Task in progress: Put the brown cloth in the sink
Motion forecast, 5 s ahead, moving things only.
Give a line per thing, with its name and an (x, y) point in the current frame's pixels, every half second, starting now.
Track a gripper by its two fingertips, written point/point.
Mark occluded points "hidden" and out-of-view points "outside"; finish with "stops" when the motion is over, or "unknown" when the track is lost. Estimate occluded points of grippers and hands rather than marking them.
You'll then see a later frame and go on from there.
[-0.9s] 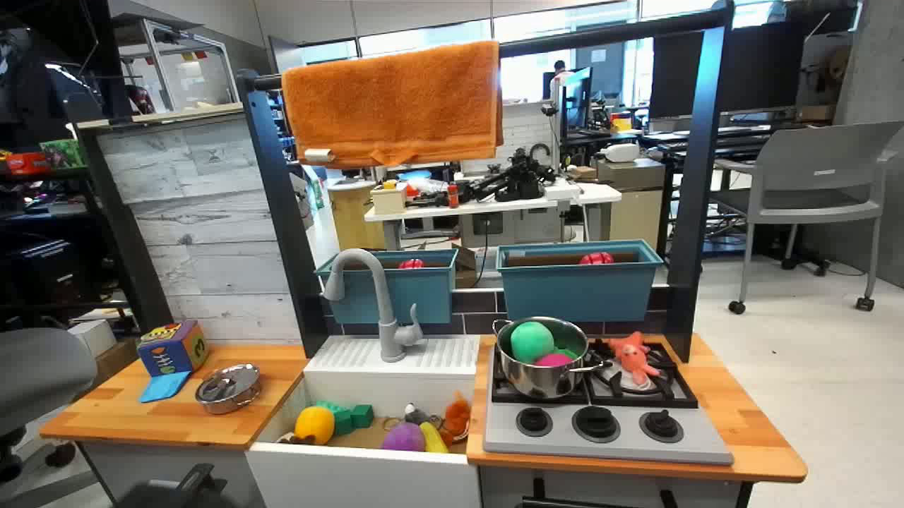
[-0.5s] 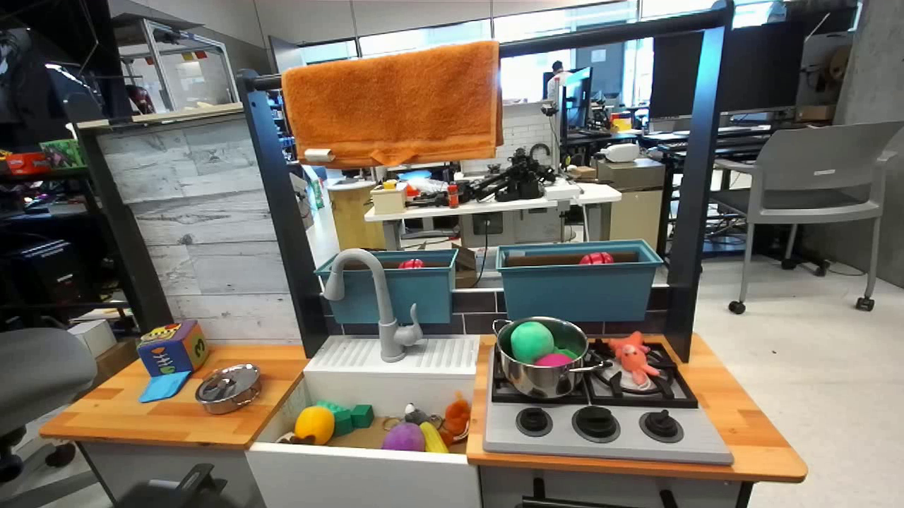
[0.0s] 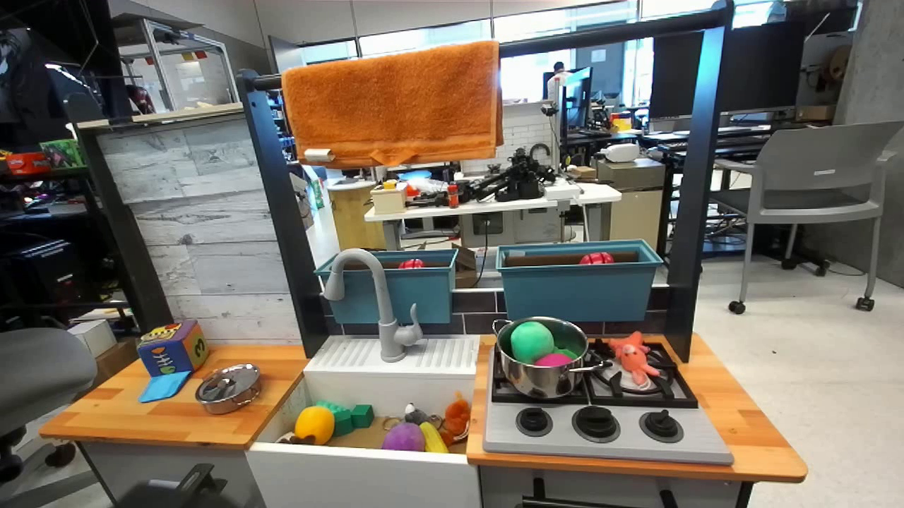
orange-brown cloth: (394, 107) (394, 107) (394, 107) (394, 107) (394, 107) (394, 107) (394, 107) (395, 107) (391, 105) (336, 129) (240, 236)
black robot gripper: outside outside outside (231, 38)/(207, 20) (301, 71)/(280, 49) (313, 86)/(295, 67) (322, 95)/(309, 81) (321, 84)/(315, 80) (314, 78)/(310, 74) (256, 113)/(254, 107) (229, 158)/(231, 152)

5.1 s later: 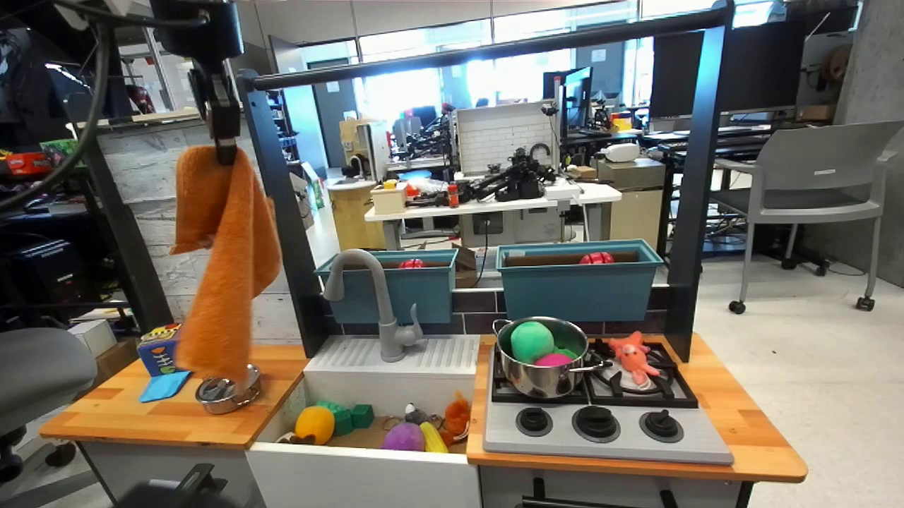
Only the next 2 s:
orange-brown cloth: (227, 251) (286, 281) (300, 337) (319, 398) (321, 402)
black robot gripper: (226, 164)/(229, 158) (246, 218)/(249, 212) (277, 261)/(279, 256) (282, 267)/(300, 243) (284, 258)/(306, 229)

